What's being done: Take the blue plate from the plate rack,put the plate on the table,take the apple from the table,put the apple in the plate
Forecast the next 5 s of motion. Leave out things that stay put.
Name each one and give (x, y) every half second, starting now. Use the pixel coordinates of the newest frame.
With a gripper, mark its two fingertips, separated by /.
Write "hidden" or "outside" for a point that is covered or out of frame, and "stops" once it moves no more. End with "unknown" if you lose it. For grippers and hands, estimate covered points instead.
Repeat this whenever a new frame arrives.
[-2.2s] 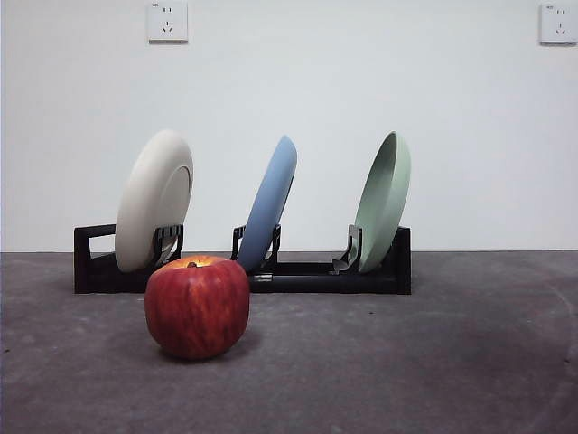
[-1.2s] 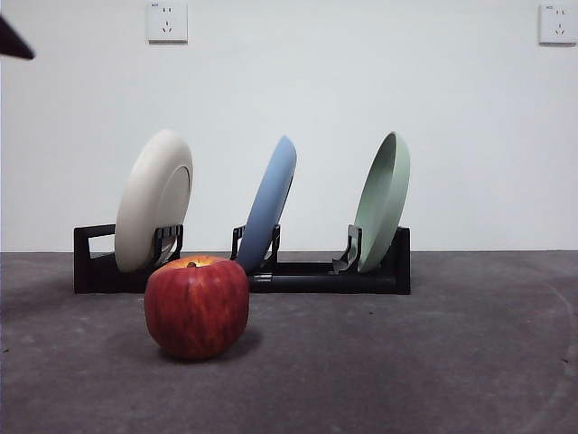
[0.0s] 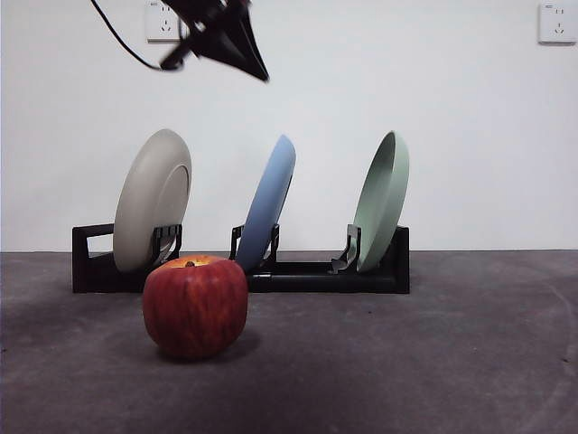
blue plate: (266, 203) (266, 203) (268, 203) (271, 187) (292, 105) (374, 43) (477, 62) (492, 210) (475, 277) (471, 295) (471, 305)
left gripper: (266, 82)/(269, 80) (275, 148)/(295, 138) (287, 143)/(299, 138) (292, 126)/(298, 124) outside outside outside (573, 235)/(576, 239) (560, 258)/(565, 261) (549, 284)/(557, 290) (537, 297)/(552, 307)

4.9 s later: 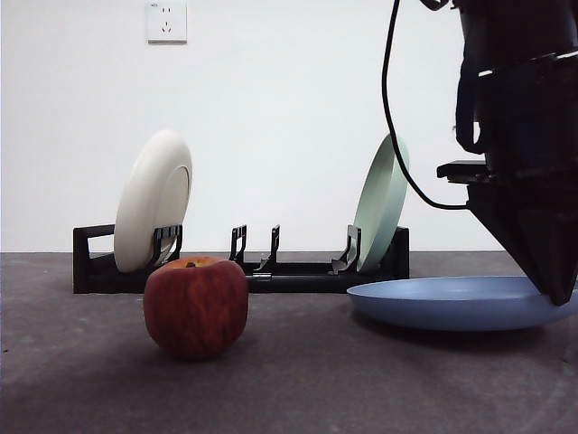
red apple: (197, 307) (197, 307) (197, 307) (197, 307) (197, 307) (197, 307) (197, 307) (197, 307) (199, 307) (238, 283) (337, 254)
left gripper: (547, 297)/(559, 306) (496, 301)/(523, 313) (486, 198)/(516, 198) (483, 18)/(515, 4) outside outside outside outside outside outside outside
right gripper: outside outside outside outside (424, 0)/(494, 17) (300, 90)/(391, 122) (184, 212)/(294, 236) (145, 285)/(261, 289) (142, 307)/(252, 306) (188, 292)/(283, 288) (295, 267)/(376, 255)

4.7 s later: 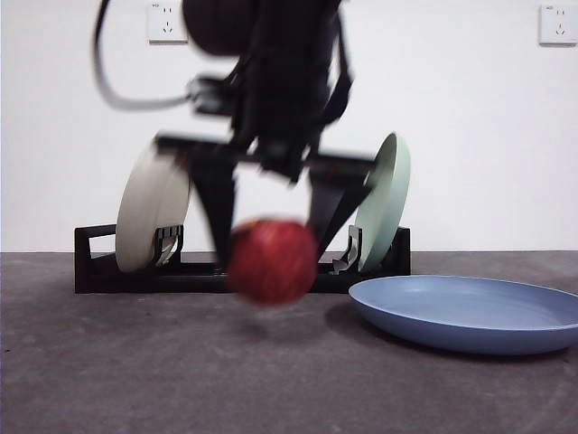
red apple: (271, 260) (380, 251) (442, 269) (456, 284) stops
right gripper: (225, 269)/(312, 266) (339, 266)/(417, 249) (399, 283)/(481, 269) (414, 283)/(509, 281) outside outside outside outside outside outside outside

